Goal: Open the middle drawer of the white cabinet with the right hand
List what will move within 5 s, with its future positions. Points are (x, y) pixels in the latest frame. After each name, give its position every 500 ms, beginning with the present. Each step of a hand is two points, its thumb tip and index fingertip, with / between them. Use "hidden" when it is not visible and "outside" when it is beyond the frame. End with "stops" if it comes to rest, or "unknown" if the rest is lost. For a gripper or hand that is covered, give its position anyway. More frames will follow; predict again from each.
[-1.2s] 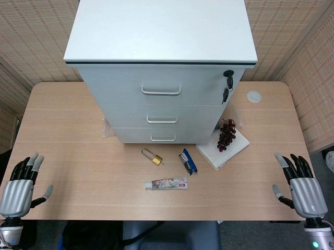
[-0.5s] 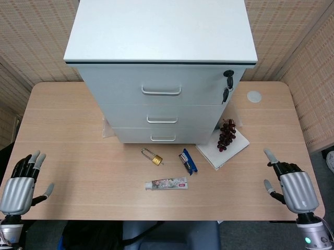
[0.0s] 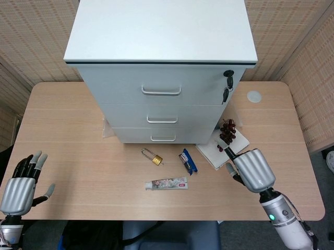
white middle drawer: (161, 116) (161, 116) (161, 116) (161, 117) (161, 120) (161, 126) (161, 130) (161, 134) (161, 137) stops
right robot hand: (228, 164)/(216, 139) (198, 145)/(186, 124) (187, 140)/(175, 121) (182, 139)/(172, 121) (181, 145)/(170, 129) (180, 155)/(168, 140) (181, 163)/(167, 149) (181, 171)/(166, 158) (182, 179)/(164, 167) (206, 173)/(187, 160) (271, 160)/(264, 142)

